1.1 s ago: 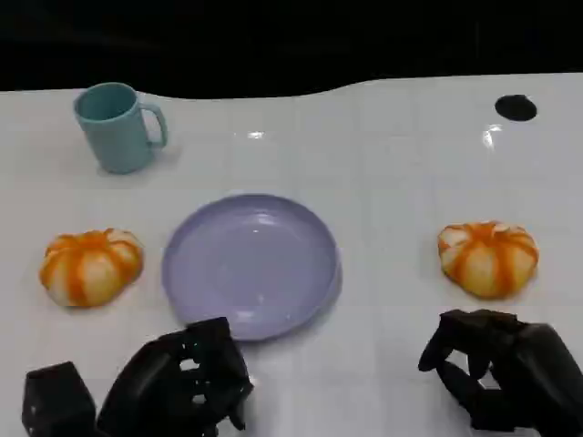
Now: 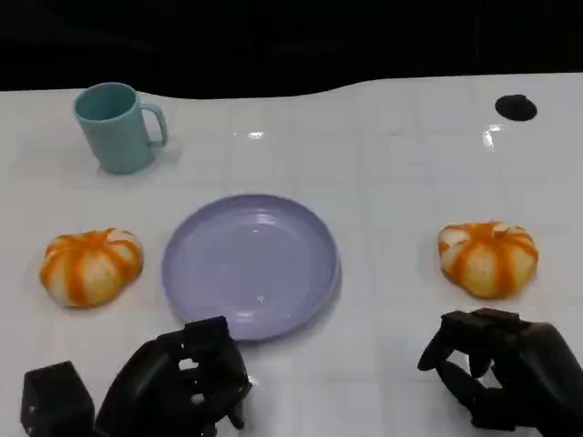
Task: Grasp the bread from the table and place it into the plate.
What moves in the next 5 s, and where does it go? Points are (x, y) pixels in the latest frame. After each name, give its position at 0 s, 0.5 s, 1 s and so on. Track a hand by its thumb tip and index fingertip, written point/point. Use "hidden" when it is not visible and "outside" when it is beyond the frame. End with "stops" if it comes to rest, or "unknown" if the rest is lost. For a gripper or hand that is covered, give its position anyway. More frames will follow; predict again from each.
orange striped bread: (488, 259) (488, 259) (488, 259) (488, 259) (489, 258) (490, 257) (491, 257) (483, 246) (438, 223) (359, 214) (299, 212)
left robot hand: (249, 385)/(241, 378) (247, 385)/(240, 378) (248, 386)/(240, 379) (248, 386)/(240, 379) (248, 388)/(241, 380) (249, 389)/(242, 382) (250, 391)/(242, 383) (251, 391)/(244, 383) (251, 393)/(243, 385) stops
right robot hand: (438, 365)/(421, 367) (436, 344)/(411, 315) (468, 316)/(442, 243) (484, 313)/(457, 222) (480, 309)/(455, 224) (477, 304)/(452, 226) (474, 300)/(449, 229) (452, 282)/(436, 237) (407, 264)/(397, 227) (336, 256)/(325, 221) (281, 254)/(262, 217)

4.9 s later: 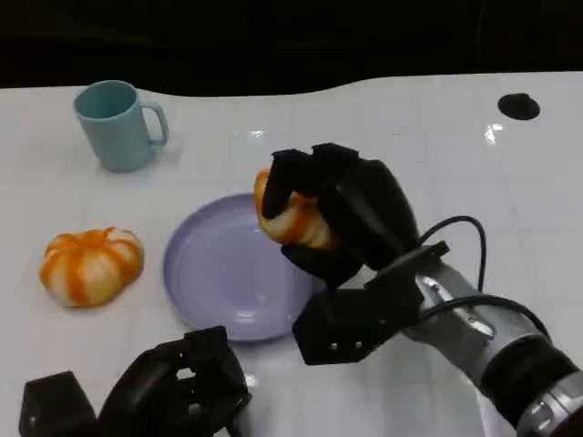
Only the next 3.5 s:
orange striped bread: (302, 208) (283, 228) (269, 270) (248, 292) stops
right robot hand: (283, 249)/(268, 215) (271, 273)/(238, 223) (278, 284)/(242, 206) (306, 294)/(271, 201) (368, 296)/(336, 241) (441, 319)/(418, 331) (448, 353)/(433, 365) (451, 363)/(437, 374)

